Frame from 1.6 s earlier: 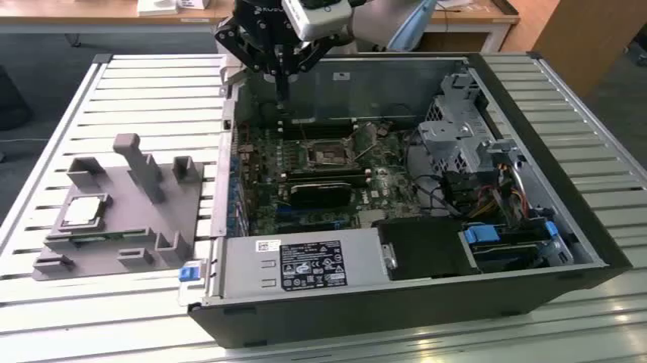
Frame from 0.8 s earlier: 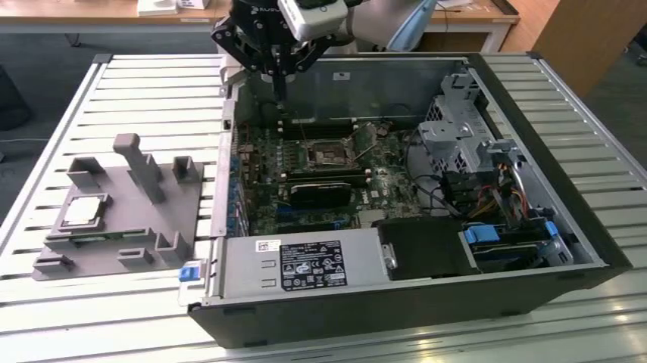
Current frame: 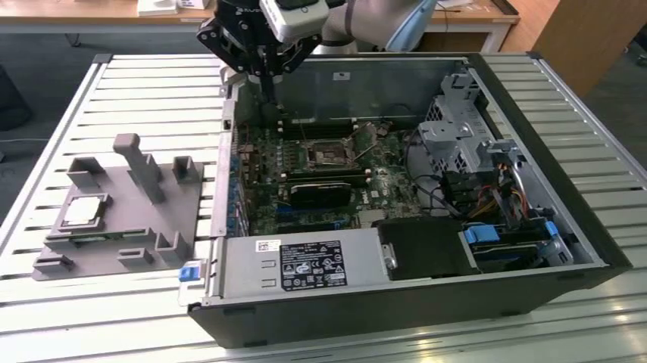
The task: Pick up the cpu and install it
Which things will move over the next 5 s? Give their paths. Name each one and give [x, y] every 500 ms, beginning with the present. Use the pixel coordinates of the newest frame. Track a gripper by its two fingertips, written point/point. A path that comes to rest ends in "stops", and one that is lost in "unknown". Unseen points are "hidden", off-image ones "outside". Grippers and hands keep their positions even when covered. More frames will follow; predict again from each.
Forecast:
gripper: [273, 104]/[272, 104] [265, 105]/[264, 105] [256, 106]/[256, 106] [249, 107]/[248, 107] [241, 108]/[241, 108] [232, 109]/[231, 109] [218, 110]/[217, 110] [203, 111]/[203, 111] [192, 112]/[192, 112] [184, 112]/[184, 112] [176, 113]/[176, 113]

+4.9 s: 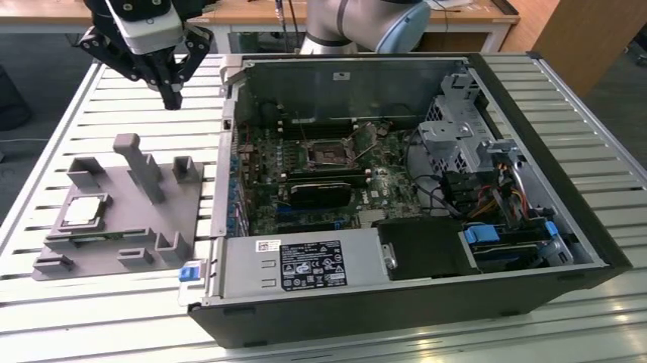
gripper: [178, 113]/[177, 113] [170, 114]/[169, 114] [161, 114]/[160, 114] [152, 115]/[151, 115] [143, 116]/[142, 116] [134, 117]/[133, 117] [120, 118]/[119, 118] [103, 119]/[102, 119] [83, 121]/[82, 121] [64, 123]/[64, 123] [48, 125]/[48, 125]

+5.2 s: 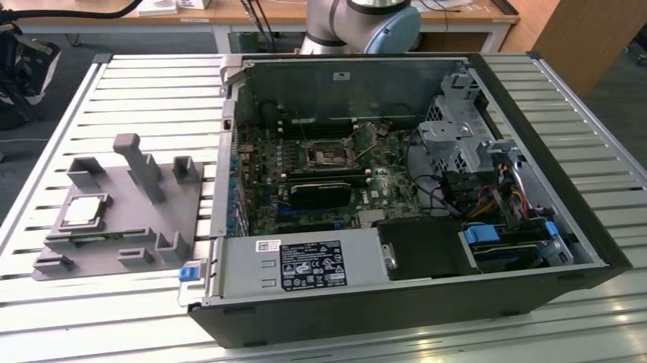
gripper: [43, 125]/[42, 125] [28, 127]/[28, 127] [18, 128]/[18, 128] [13, 129]/[13, 129] [14, 131]/[13, 131] [15, 135]/[14, 135] [17, 138]/[16, 138] [19, 141]/[18, 141] [30, 144]/[13, 144] [41, 146]/[4, 145] [46, 149]/[5, 149]

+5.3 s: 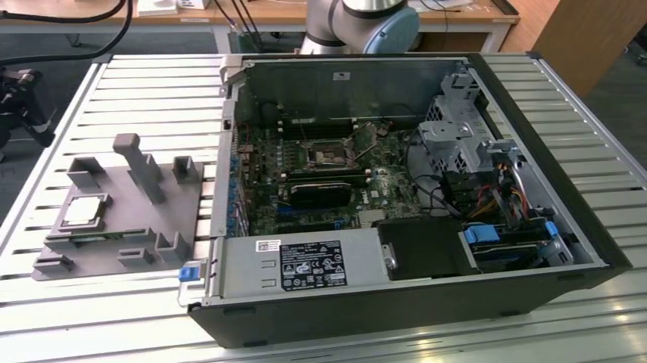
gripper: [48, 151]/[6, 150] [50, 153]/[8, 153] [52, 157]/[11, 156] [55, 161]/[15, 161] [57, 164]/[17, 163] [59, 165]/[19, 165] [60, 167]/[21, 167] [61, 169]/[22, 169] [63, 171]/[24, 170] [65, 173]/[27, 173] [67, 175]/[29, 175]

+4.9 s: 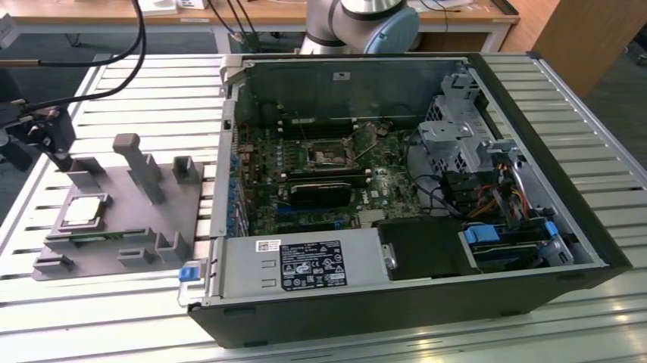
gripper: [67, 175]/[28, 174] [68, 177]/[30, 176] [70, 179]/[32, 178] [72, 181]/[35, 181] [74, 184]/[37, 183] [75, 185]/[38, 185] [76, 187]/[40, 187] [79, 191]/[43, 191] [82, 194]/[46, 194] [83, 198]/[48, 198] [86, 201]/[50, 201]

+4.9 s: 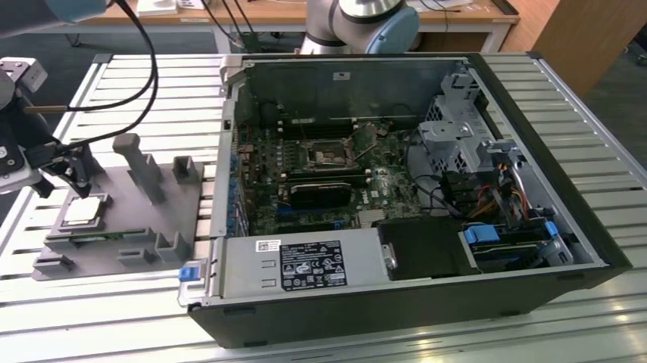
gripper: [85, 200]/[50, 200] [87, 203]/[52, 203] [89, 205]/[54, 205] [90, 207]/[56, 207] [92, 210]/[58, 211] [93, 212]/[59, 213] [94, 212]/[60, 213] [94, 213]/[60, 213] [96, 213]/[58, 213] stops

